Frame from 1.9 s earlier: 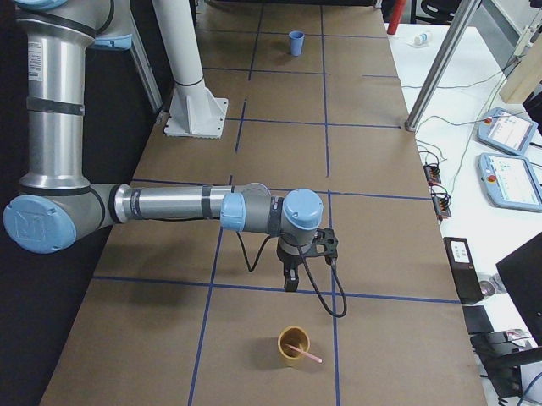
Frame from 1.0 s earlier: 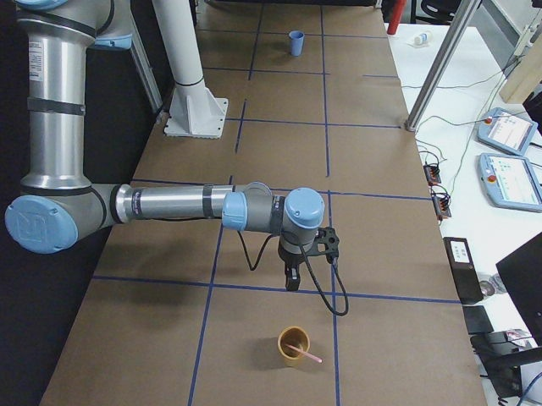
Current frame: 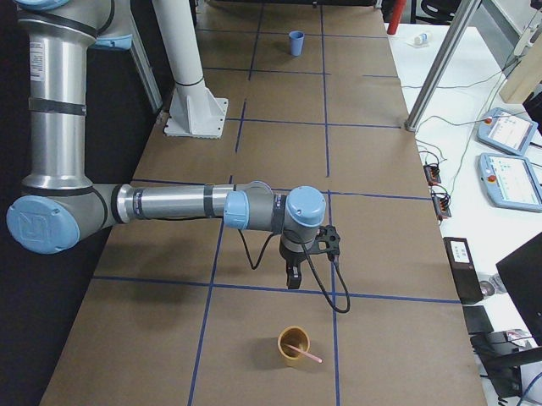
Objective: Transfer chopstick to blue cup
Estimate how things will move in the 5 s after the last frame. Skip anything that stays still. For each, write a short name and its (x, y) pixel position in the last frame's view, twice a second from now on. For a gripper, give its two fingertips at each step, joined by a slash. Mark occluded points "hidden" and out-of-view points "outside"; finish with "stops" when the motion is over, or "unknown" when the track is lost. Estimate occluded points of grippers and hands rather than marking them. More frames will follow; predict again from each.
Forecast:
blue cup: (296, 43) (296, 43) (296, 43) (296, 44) (298, 48) (301, 57) (305, 66) (303, 81) (298, 98) (295, 112) (295, 111)
robot's left gripper: (317, 7)/(314, 13) (305, 24)/(303, 30) (297, 32)/(295, 39) (295, 37)/(294, 43) (296, 44)/(296, 44) (305, 46)/(305, 47) (306, 64)/(306, 64) (298, 89)/(299, 90) (295, 106)/(296, 106) (293, 107)/(294, 109) (295, 87)/(296, 95)

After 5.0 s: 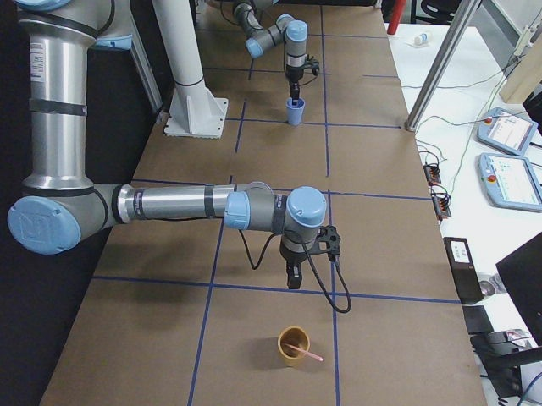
pink chopstick: (303, 352) (304, 351) (304, 351) (305, 350) (305, 351) (305, 351) (312, 335) (311, 313) (306, 288) (302, 255) (307, 184)
robot's left gripper: (295, 90)/(296, 98) (307, 45)/(304, 53) (317, 24)/(312, 31) (317, 22)/(312, 30) (316, 23)/(311, 30) (316, 23)/(311, 30) (316, 23)/(311, 30) (315, 23)/(311, 31) (315, 23)/(311, 30) (317, 12)/(314, 20) outside/(313, 3)
robot's right gripper: (289, 253)/(292, 282) (294, 250)/(297, 279) (313, 284)/(311, 317) (328, 319)/(317, 352) (325, 339)/(312, 370) (327, 348)/(323, 358) (343, 332)/(342, 335) (341, 332)/(341, 336) (339, 278)/(338, 282) (340, 218)/(340, 221) (342, 163)/(342, 166)

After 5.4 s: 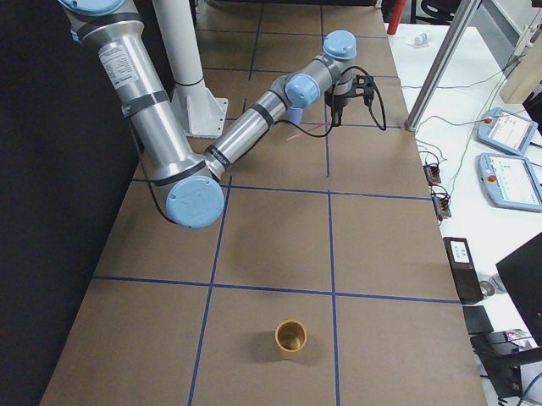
pink chopstick: (310, 130) (310, 117) (310, 103) (310, 90) (306, 97) stops
robot's right gripper: (337, 126)/(336, 128) (326, 95)/(325, 97) (331, 81)/(330, 83) (330, 84)/(330, 85) (322, 93)/(322, 94) (319, 97)/(319, 99) (319, 95)/(318, 99) (322, 86)/(319, 99) (336, 101)/(335, 117) (344, 142)/(348, 160) (322, 198)/(331, 221)

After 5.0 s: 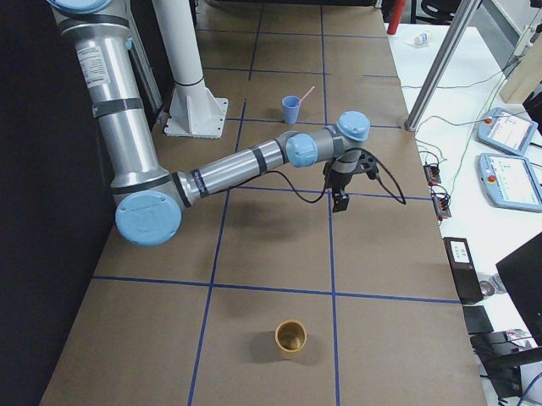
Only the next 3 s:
robot's right gripper: (325, 194)/(333, 216) (296, 234)/(302, 260) (283, 250)/(285, 278) (278, 259)/(279, 288) stops

